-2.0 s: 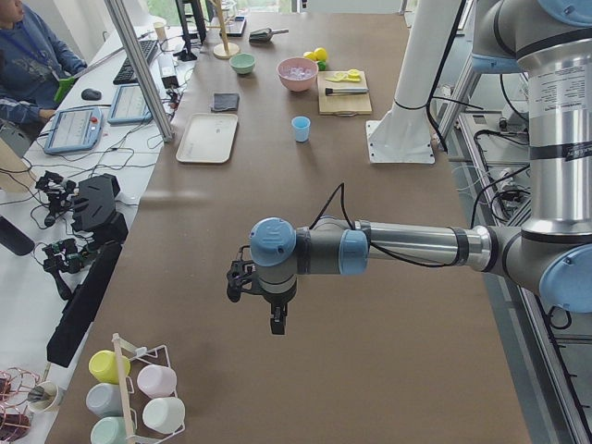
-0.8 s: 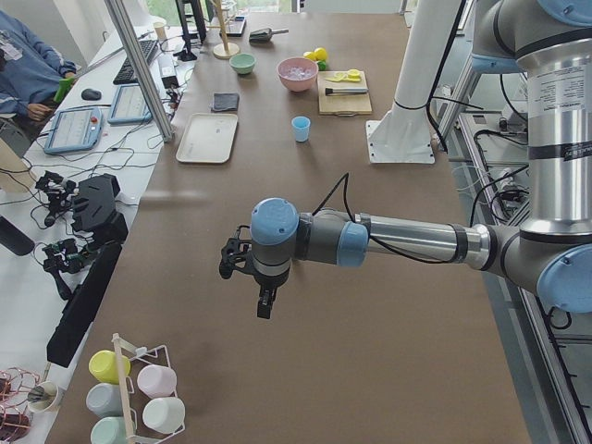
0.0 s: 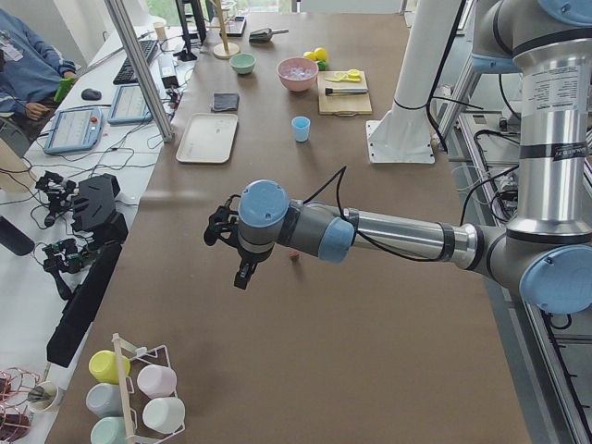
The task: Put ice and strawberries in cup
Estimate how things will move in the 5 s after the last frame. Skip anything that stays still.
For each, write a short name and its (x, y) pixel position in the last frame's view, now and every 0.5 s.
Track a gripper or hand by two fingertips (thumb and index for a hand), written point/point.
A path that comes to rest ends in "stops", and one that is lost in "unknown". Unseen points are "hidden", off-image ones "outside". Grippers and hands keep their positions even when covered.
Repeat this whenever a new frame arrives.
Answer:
clear ice cube: (301, 76) (301, 76) (301, 76) (301, 76) (301, 76) (301, 76) (301, 76) (301, 75) (301, 73) (297, 81) (293, 89)
robot's left gripper: (244, 282)/(258, 251) (240, 266)/(257, 239) stops
robot's right gripper: (297, 2)/outside (286, 6)/outside (283, 32)/(284, 24) (288, 59)/(290, 50) (295, 71)/(296, 62) (297, 75)/(298, 66) (299, 77)/(300, 68) (300, 77)/(300, 70) (298, 75)/(299, 72) (292, 71)/(293, 69) (287, 81)/(288, 78)

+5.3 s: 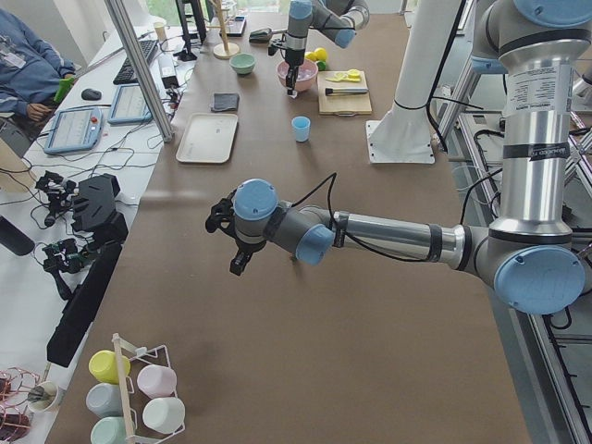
hand on the left: (46, 107)/(51, 111) (35, 109)/(40, 113) (24, 110)/(29, 116) stops
hand on the right: (67, 76)/(71, 78) (70, 73)/(76, 75) (74, 70)/(81, 73) stops
robot's right gripper: (288, 94)/(289, 91) (293, 106)/(294, 104) (293, 108)/(295, 101) (285, 100)/(288, 89) (276, 80)/(276, 69) (280, 73)/(279, 64) (288, 69)/(288, 62) (295, 77)/(294, 70) stops

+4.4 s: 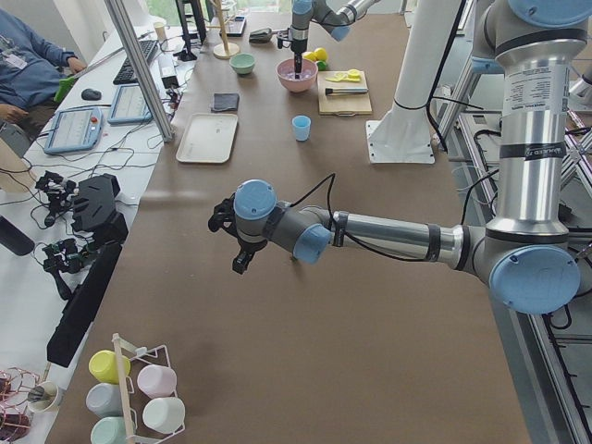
clear ice cube: (297, 78) (297, 77) (296, 76) (294, 79) (289, 87) (284, 95) hidden hidden hidden hidden hidden
robot's right gripper: (295, 79)/(294, 73) (294, 77)/(293, 71) (293, 77)/(293, 72) (293, 77)/(293, 74) (287, 74)/(286, 72) (282, 95)/(283, 92) (291, 114)/(292, 111) (293, 116)/(296, 109) (288, 104)/(291, 93) (287, 85)/(287, 76) (290, 70)/(291, 61)

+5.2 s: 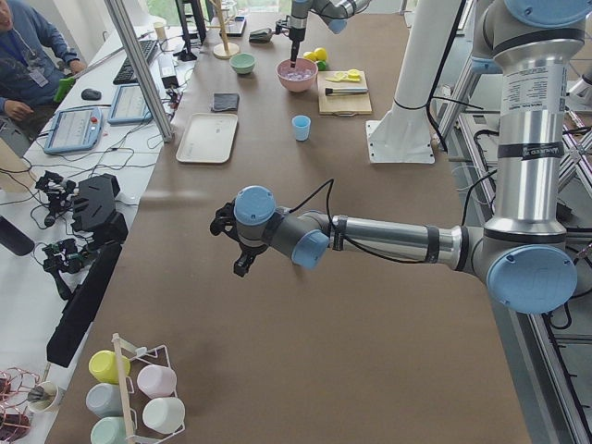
hand on the left: (27, 105)/(32, 112) (44, 95)/(49, 100) (60, 78)/(67, 79) (74, 56)/(86, 51) (55, 38)/(54, 35) (40, 31)/(35, 26) (33, 27)/(29, 19) (30, 24)/(28, 13) (26, 20)/(26, 6) (25, 20)/(25, 7) (26, 21)/(26, 11)
robot's right gripper: (291, 68)/(293, 60) (290, 70)/(292, 63) (303, 81)/(303, 75) (305, 79)/(303, 73) (303, 76)/(301, 70) (304, 73)/(301, 68) (304, 73)/(302, 67) (304, 76)/(302, 70) (306, 79)/(305, 74) (309, 81)/(308, 77) (306, 78)/(304, 74)

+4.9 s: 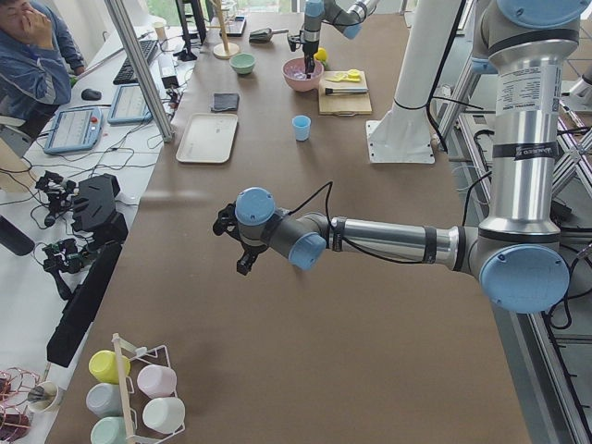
clear ice cube: (309, 77) (303, 86) (296, 95) (290, 105) (292, 109) hidden hidden hidden hidden hidden hidden
hand on the left: (26, 21)/(26, 11) (29, 22)/(29, 13) (32, 24)/(31, 16) (36, 25)/(34, 18) (44, 28)/(46, 23) (43, 29)/(46, 24) (31, 27)/(32, 22) (23, 27)/(23, 21) (17, 28)/(19, 22) (15, 28)/(18, 22) (24, 26)/(23, 18)
robot's left gripper: (248, 269)/(264, 244) (248, 269)/(264, 244) (248, 270)/(264, 245) (247, 271)/(263, 246) (248, 273)/(263, 248) (248, 273)/(263, 248) (249, 273)/(263, 248) (252, 274)/(264, 247) (261, 268)/(270, 242) (276, 268)/(283, 244) (280, 268)/(287, 245)
robot's right gripper: (307, 79)/(305, 75) (296, 75)/(295, 71) (286, 85)/(287, 81) (287, 105)/(288, 101) (292, 111)/(293, 107) (291, 112)/(293, 101) (277, 92)/(279, 81) (264, 52)/(262, 41) (275, 18)/(270, 9) (296, 5)/outside (300, 4)/outside

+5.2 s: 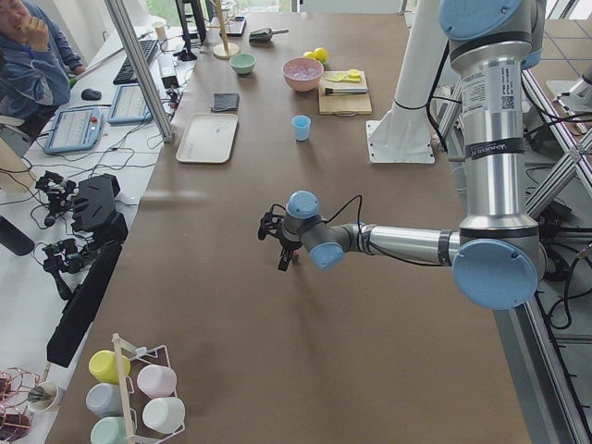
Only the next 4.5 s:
hand on the left: (27, 25)/(25, 17) (27, 26)/(23, 20) (27, 26)/(23, 21) (27, 26)/(23, 21) (27, 26)/(23, 21) (26, 26)/(23, 21) (27, 25)/(23, 20) (35, 20)/(34, 17) (42, 14)/(46, 13) (48, 10)/(54, 11)
robot's left gripper: (282, 268)/(289, 246) (285, 267)/(293, 246) (289, 265)/(293, 254) (290, 262)/(295, 252) (292, 241)/(296, 233) (281, 191)/(283, 183) (290, 150)/(290, 142) (306, 125)/(306, 118) (304, 118)/(304, 110) (298, 123)/(298, 114)

